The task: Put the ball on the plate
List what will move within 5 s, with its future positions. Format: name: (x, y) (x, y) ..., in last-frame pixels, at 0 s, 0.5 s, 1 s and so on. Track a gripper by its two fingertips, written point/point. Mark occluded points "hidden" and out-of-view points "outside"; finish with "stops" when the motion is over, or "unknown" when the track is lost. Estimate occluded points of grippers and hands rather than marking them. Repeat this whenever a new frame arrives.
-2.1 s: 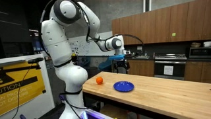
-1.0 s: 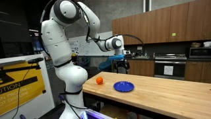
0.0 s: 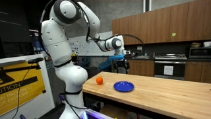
gripper: (127, 74)/(118, 74) (127, 74)/(118, 74) (126, 74)/(118, 74) (124, 74)/(115, 74) (123, 74)/(115, 74) (123, 74)/(114, 74) (116, 77)/(108, 77) (112, 75)/(105, 76) (112, 73)/(104, 75) (112, 73)/(104, 75) (109, 72)/(101, 74)

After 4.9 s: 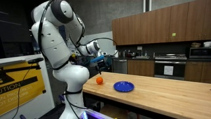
gripper: (110, 72)/(102, 75) (105, 70)/(98, 73) (102, 70)/(95, 73) (102, 71)/(95, 74) (97, 74)/(90, 75) (95, 74)/(89, 74) (98, 75)/(92, 75) (100, 76)/(94, 77) (100, 76)/(94, 77) (102, 77)/(96, 78) (102, 77)/(97, 78)

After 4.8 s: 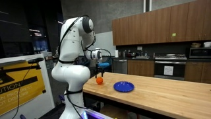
gripper: (102, 77)/(97, 78) (102, 78)/(96, 79) (101, 78)/(96, 79) (102, 75)/(98, 77) (102, 75)/(98, 77) (104, 78)/(100, 80) (103, 78)/(100, 80) (103, 78)/(101, 79) (103, 78)/(102, 78) (104, 77)/(101, 79) (100, 77)/(97, 79)

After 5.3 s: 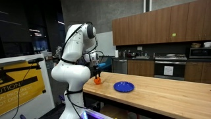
orange ball: (98, 81) (97, 81) (97, 81) (97, 81) (97, 79) (99, 75) (103, 71) (105, 71) (108, 71) (110, 71) (112, 72)
gripper: (100, 77)/(97, 79) (99, 76)/(96, 78) (99, 79)/(96, 80) (99, 80)/(96, 81) (98, 80)/(96, 80) (99, 75)/(97, 75) (103, 71)/(101, 72) (106, 70)/(104, 71) (108, 70)/(106, 71) (110, 71)/(108, 72) (113, 71)/(111, 72)

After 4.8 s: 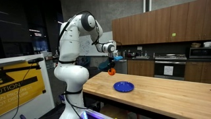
orange ball: (112, 71) (113, 72) (116, 74) (117, 76) (116, 77) (118, 78) (119, 77) (121, 75) (122, 74) (122, 76) (124, 76)
gripper: (112, 71)/(110, 72) (114, 71)/(112, 73) (116, 73)/(114, 74) (118, 75)/(115, 76) (117, 76)/(114, 77) (119, 77)/(116, 78) (120, 78)/(117, 79) (121, 76)/(118, 76) (123, 73)/(120, 74) (123, 75)/(120, 76) (126, 75)/(123, 76)

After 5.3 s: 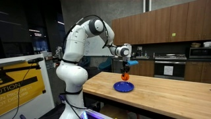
orange ball: (125, 76) (124, 79) (122, 84) stops
gripper: (126, 76)/(124, 76) (126, 75)/(122, 77) (126, 75)/(122, 77) (126, 75)/(122, 77) (126, 75)/(122, 77) (126, 75)/(122, 77) (126, 75)/(121, 76) (124, 76)/(120, 78) stops

